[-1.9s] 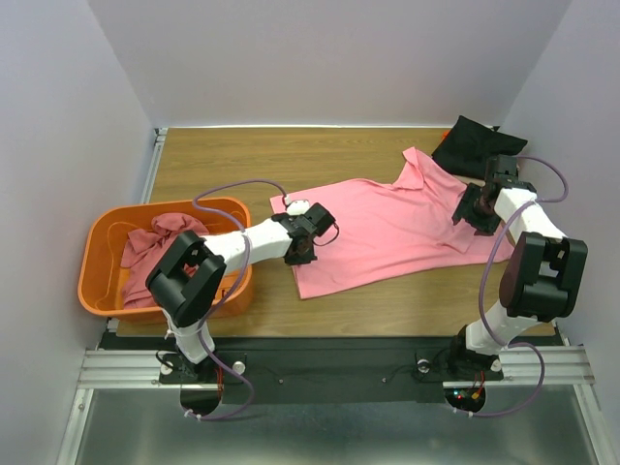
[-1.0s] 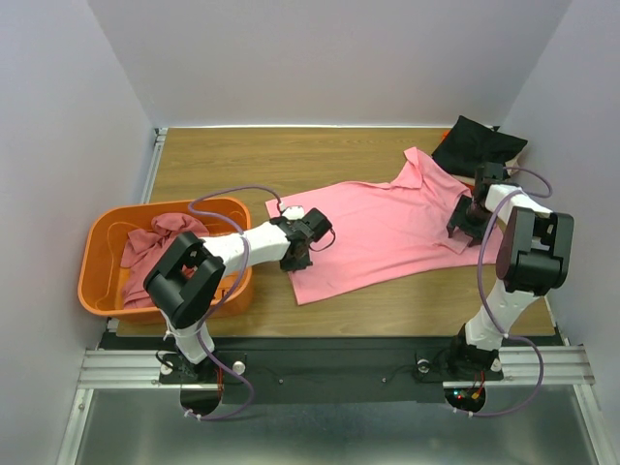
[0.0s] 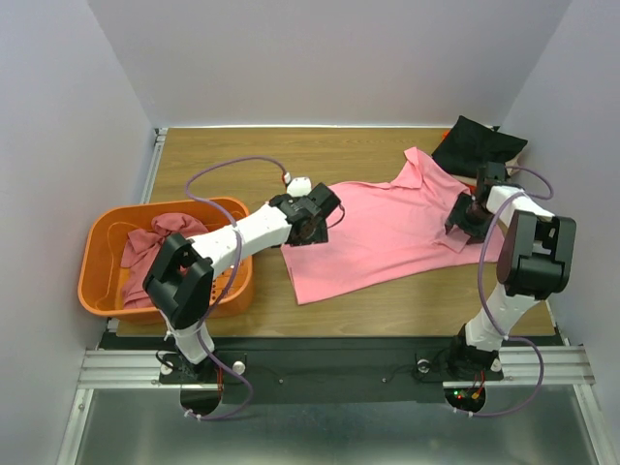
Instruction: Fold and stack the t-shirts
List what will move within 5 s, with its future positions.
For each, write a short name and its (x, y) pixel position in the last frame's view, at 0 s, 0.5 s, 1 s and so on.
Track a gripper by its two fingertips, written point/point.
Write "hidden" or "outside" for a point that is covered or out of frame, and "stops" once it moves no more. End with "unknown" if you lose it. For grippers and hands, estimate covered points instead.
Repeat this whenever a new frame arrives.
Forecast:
robot's left gripper: (282, 242)/(314, 238) (333, 255)/(366, 263) (344, 267)/(375, 276) (338, 278)/(368, 287) stops
robot's right gripper: (448, 232)/(468, 242) (450, 242)/(467, 251) (452, 250)/(459, 254) (457, 234)/(459, 235) (451, 222)/(452, 222) (439, 214)/(443, 216) (427, 204)/(443, 210) (432, 203)/(448, 209) (435, 214)/(435, 214) (428, 214)/(428, 214) (422, 205)/(445, 213)

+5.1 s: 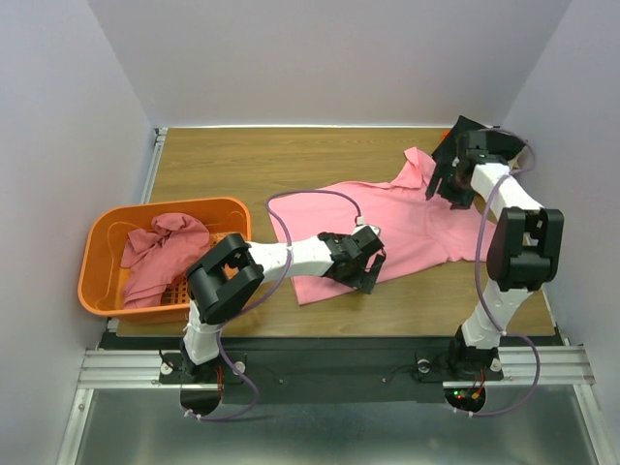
light pink t-shirt: (387, 229) (387, 230) (387, 241) (388, 266) (388, 267) (389, 268) (393, 271) stops
robot's left gripper: (338, 278)/(367, 290) (335, 282)/(365, 292) (336, 295)/(365, 305) (329, 318)/(358, 329) (326, 262)/(358, 268) (322, 270)/(353, 276) (330, 273)/(360, 279) (304, 244)/(336, 240) (273, 233)/(297, 214) (270, 240)/(286, 219) (274, 243)/(285, 227)
robot's right gripper: (429, 198)/(452, 207) (453, 216)/(473, 229) (457, 232)/(476, 248) (456, 253)/(476, 273) (459, 206)/(480, 224) (435, 228)/(456, 243) (447, 233)/(470, 248) (451, 234)/(475, 249) (443, 229)/(464, 245) (434, 221)/(453, 238) (441, 228)/(463, 245)

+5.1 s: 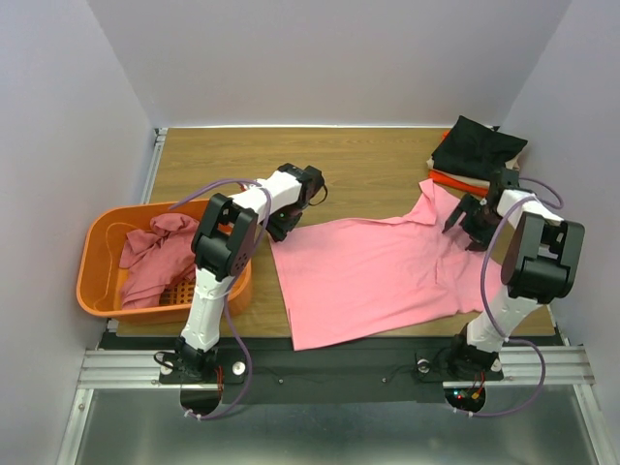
robot's left gripper: (275, 242)/(284, 229) (280, 237)/(281, 235) (281, 235)/(281, 235) (282, 235)/(282, 235) (283, 234)/(283, 234) (283, 234)/(283, 234) (284, 233)/(284, 233) (285, 227)/(286, 227) (285, 209)/(285, 209) (288, 212)/(289, 212) (292, 223)/(292, 222)
robot's right gripper: (445, 232)/(467, 249) (465, 240)/(487, 260) (470, 186)/(493, 203) (427, 180)/(450, 190) (428, 198)/(450, 206) (434, 207)/(444, 210) (440, 212)/(441, 212) (445, 210)/(445, 210) (451, 211)/(451, 211) (460, 219)/(460, 219) (471, 242)/(471, 242)

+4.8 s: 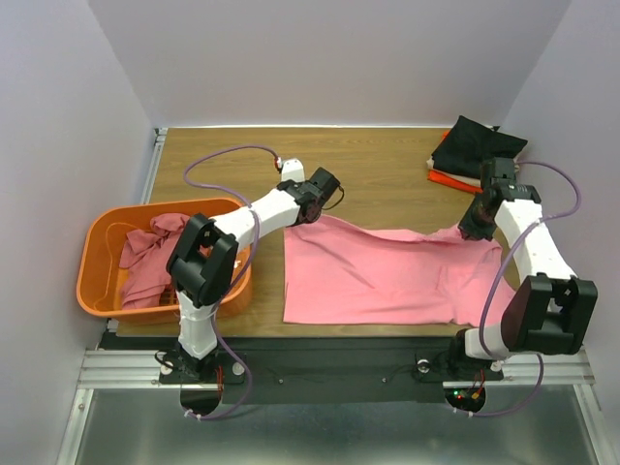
robot's left gripper: (290, 216)/(290, 216) (296, 234)/(296, 234) (289, 249)/(289, 249) (284, 260)/(295, 259) (280, 243)/(312, 239) (280, 230)/(309, 228) (285, 221)/(315, 218) (292, 220)/(320, 214) stops
robot's right gripper: (466, 237)/(466, 237) (477, 246)/(477, 246) (478, 251)/(478, 251) (472, 257)/(488, 266) (468, 239)/(495, 253) (492, 235)/(507, 245) (490, 247)/(500, 255) (485, 247)/(489, 250) (491, 249)/(496, 253) stops

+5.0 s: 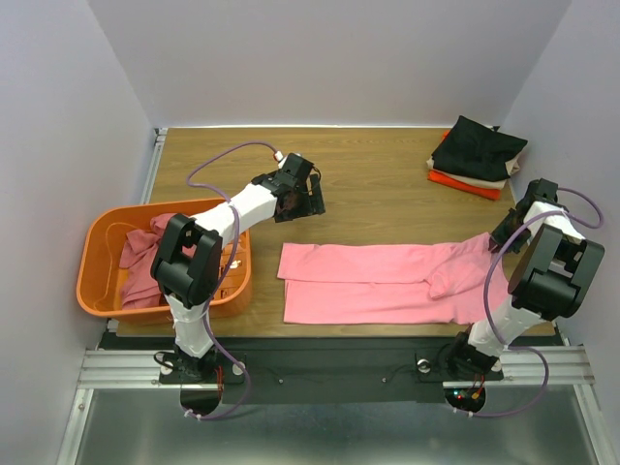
light pink t-shirt: (400, 284) (400, 284) (400, 284) (401, 283) (406, 282) (410, 280) (410, 280) (410, 280) (410, 279) (410, 279) (407, 272)
robot's left gripper: (292, 218)/(321, 212) (293, 218)/(321, 212) (293, 218)/(321, 212) (293, 218)/(321, 212) (288, 231)/(316, 226) (286, 238)/(309, 234) (294, 244)/(299, 243) (295, 249)/(295, 249) (291, 248)/(291, 248) (289, 248)/(289, 248) (296, 215)/(298, 215)
robot's right gripper: (491, 248)/(493, 250) (489, 253)/(492, 256) (489, 253)/(492, 256) (494, 255)/(494, 255) (507, 252)/(507, 252) (508, 249)/(508, 249) (504, 250)/(504, 250) (504, 246)/(504, 246) (506, 243)/(506, 243) (509, 244)/(509, 244) (504, 232)/(515, 242)

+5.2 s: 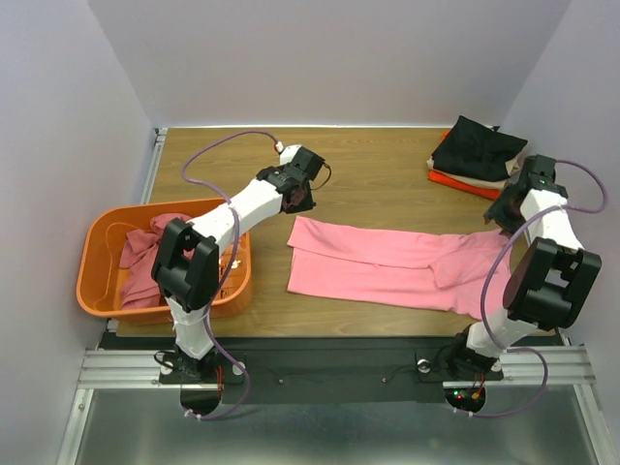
light pink t-shirt: (406, 267) (406, 267) (401, 264) (388, 258) (360, 243) stops
robot's left gripper: (297, 208)/(305, 206) (302, 227)/(315, 226) (331, 247)/(342, 246) (308, 231)/(319, 228) (287, 207)/(298, 204) (297, 201)/(309, 199) (295, 215)/(306, 213) stops
robot's right gripper: (490, 223)/(503, 232) (468, 238)/(481, 246) (458, 242)/(471, 250) (444, 231)/(457, 238) (436, 214)/(449, 220) (426, 230)/(437, 235) (425, 243)/(429, 244) (431, 242)/(431, 242) (429, 260)/(434, 262) (428, 250)/(438, 255) (427, 238)/(438, 243)

